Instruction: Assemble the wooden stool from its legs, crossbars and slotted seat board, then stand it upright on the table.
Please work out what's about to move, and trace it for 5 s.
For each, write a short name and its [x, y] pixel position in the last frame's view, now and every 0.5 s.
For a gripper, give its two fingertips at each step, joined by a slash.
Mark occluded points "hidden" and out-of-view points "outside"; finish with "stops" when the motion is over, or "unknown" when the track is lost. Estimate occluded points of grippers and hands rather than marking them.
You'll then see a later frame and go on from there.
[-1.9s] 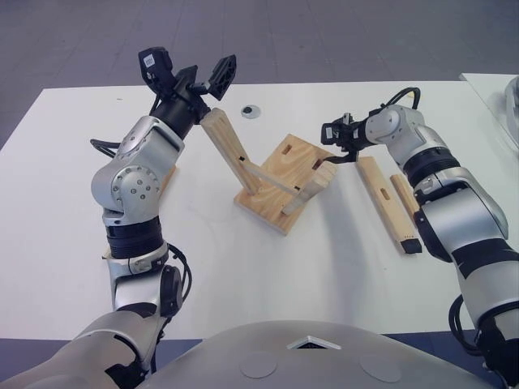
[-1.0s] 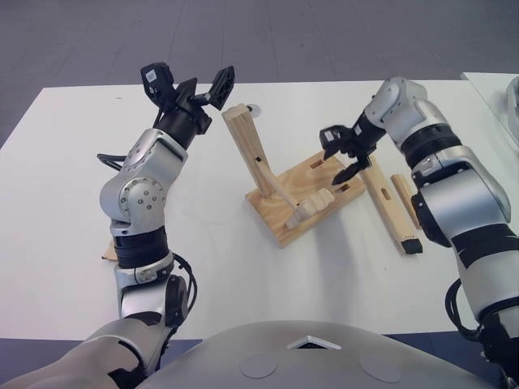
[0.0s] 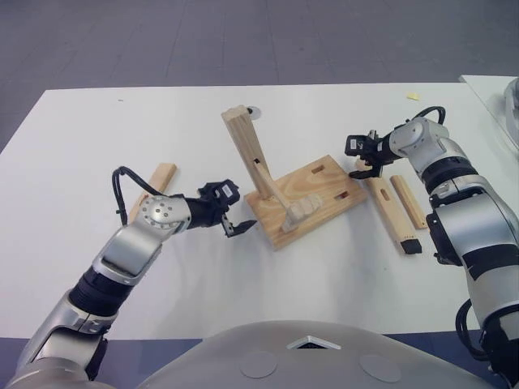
partly assembled wooden stool: [290, 188] [287, 189] [284, 190] [281, 191] [278, 189] [276, 187] [275, 186] [277, 186] [277, 166] [279, 165] [281, 163]
left gripper: [226, 185]/[256, 221] [228, 196]/[251, 234] [231, 208]/[246, 247] [233, 220]/[241, 260] [219, 204]/[232, 243] [205, 188]/[224, 225] [226, 173]/[242, 209] [228, 164]/[247, 197] [230, 151]/[247, 184] [211, 138]/[231, 162] [191, 126]/[215, 140]
right gripper: [349, 150]/[349, 174] [342, 149]/[341, 173] [336, 148]/[333, 172] [330, 147]/[325, 170] [327, 164]/[325, 188] [324, 180]/[325, 206] [319, 203]/[323, 230] [311, 200]/[307, 228] [314, 170]/[307, 194] [347, 152]/[332, 170] [380, 133]/[358, 146]

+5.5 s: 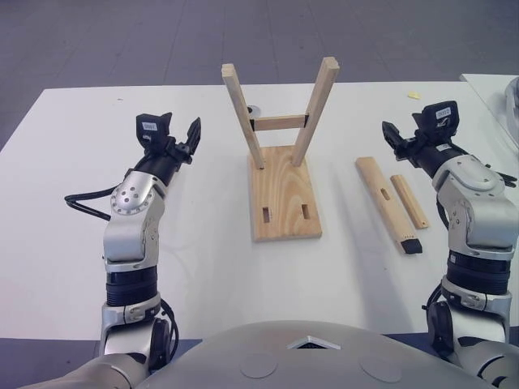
short wooden crossbar: [410, 202] [410, 202] [408, 202] [407, 200] [422, 177] hidden [313, 15] [300, 30] [292, 39] [286, 47] [167, 12]
left gripper: [171, 113]/[199, 118] [169, 121]/[196, 125] [171, 125]/[198, 130] [174, 128]/[201, 133] [150, 97]/[179, 101] outside outside outside [272, 0]/[298, 0] [285, 14]/[298, 10] outside
right gripper: [414, 114]/[384, 122] [420, 168]/[394, 173] [415, 190]/[397, 196] [409, 190]/[395, 194] [425, 169]/[410, 171] outside [305, 3]/[284, 7] [297, 12]/[277, 25] [293, 15]/[272, 32] [299, 18]/[276, 44] [323, 23]/[290, 48]

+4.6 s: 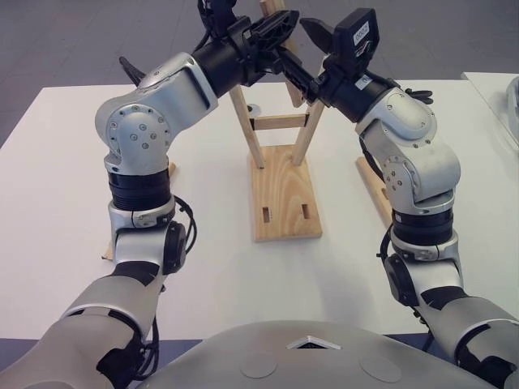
short wooden crossbar: [284, 49] [138, 2] [130, 148] [124, 181] [123, 184] [124, 186] [124, 184] [124, 183] [124, 182] [129, 79] hidden
slotted wooden leg with black tip: [141, 211] [141, 211] [141, 211] [139, 212] [138, 213] [138, 214] [138, 213] [138, 212] [140, 210] [157, 112] [219, 25]
left gripper: [289, 18]/[298, 13] outside [128, 157]/[135, 159] [120, 162]/[128, 163] [119, 166]/[127, 166] [119, 169]/[127, 169] [125, 179]/[138, 181] [131, 190]/[149, 193] [136, 196]/[155, 199] [151, 101]/[172, 101] [215, 15]/[234, 15]
right gripper: [300, 19]/[277, 47] [329, 23]/[293, 48] [348, 46]/[312, 65] [350, 52]/[314, 71] [347, 53]/[312, 72] [345, 54]/[310, 74] [342, 55]/[307, 74] [340, 55]/[305, 74] [341, 55]/[305, 73] [355, 41]/[320, 55] outside

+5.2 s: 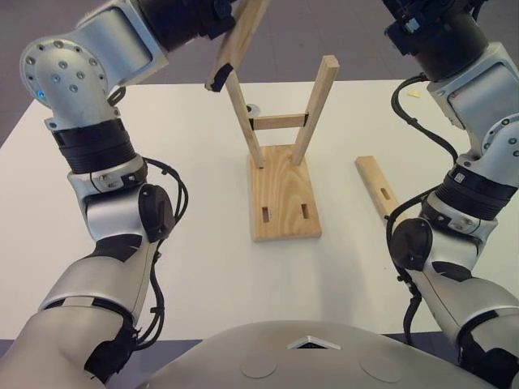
short wooden crossbar: hidden hidden hidden [287, 4] [282, 9] [277, 14] [274, 23] [252, 86] [241, 116] stops
slotted wooden leg with black tip: [253, 10] [275, 25] [297, 40] [309, 52] [307, 60] [304, 68] [311, 75] [323, 75] [330, 96] [276, 117] [277, 117]
left gripper: [251, 0]/[268, 0] [286, 3]/[301, 0] [321, 6]/[335, 0] [338, 14]/[352, 7] [330, 30]/[342, 26] [321, 46]/[333, 44] [318, 68]/[330, 69] [284, 126]/[296, 132] [251, 160]/[271, 169] [277, 148]/[292, 165] [275, 150]/[288, 162]
right gripper: outside outside outside [353, 0]/[338, 0] [355, 0]/[341, 0] [357, 0]/[345, 0] [349, 0]/[344, 0] [352, 0]/[350, 0] [332, 37]/[328, 29] [272, 53]/[267, 46] [274, 49]/[271, 41]

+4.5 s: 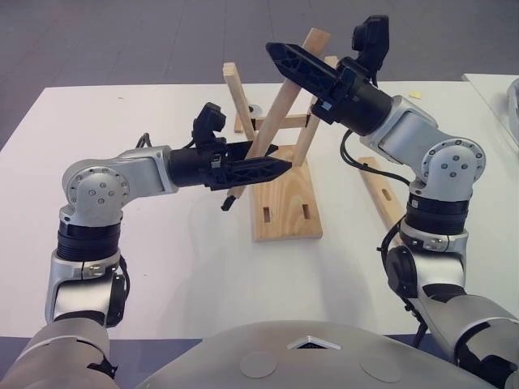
slotted wooden leg with black tip: [276, 117] [277, 117] [278, 118] [200, 107] [161, 156] [169, 193] stops
left gripper: [277, 148]/[292, 165] [275, 150]/[288, 162] [273, 153]/[283, 159] [206, 137]/[215, 138] [164, 163]/[180, 165] [153, 130]/[186, 137] [187, 121]/[218, 131] [178, 106]/[212, 117] [155, 86]/[195, 97] [141, 73]/[184, 82] [140, 64]/[184, 70]
right gripper: [272, 53]/[267, 46] [274, 49]/[271, 41] [277, 46]/[276, 36] [324, 19]/[327, 12] [348, 7]/[353, 0] [343, 19]/[341, 0] [335, 28]/[331, 3] [336, 28]/[331, 3] [339, 26]/[334, 1] stops

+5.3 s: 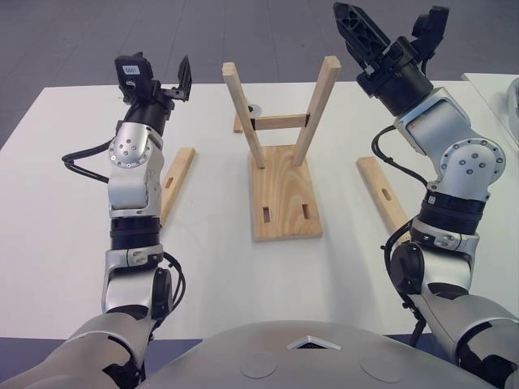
left gripper: [141, 53]/[187, 56] [91, 23]/[139, 16] [55, 22]/[106, 9] [47, 26]/[99, 11] [66, 36]/[115, 23] [88, 50]/[135, 41] [95, 52]/[141, 44] [98, 49]/[144, 41] [107, 45]/[146, 37] stops
right gripper: [341, 28]/[335, 4] [350, 24]/[346, 2] [420, 43]/[423, 21] [434, 55]/[437, 34] [428, 55]/[430, 34] [421, 55]/[422, 34] [421, 55]/[422, 33] [418, 55]/[419, 34] [414, 54]/[414, 33] [406, 49]/[408, 29] [404, 53]/[406, 32]

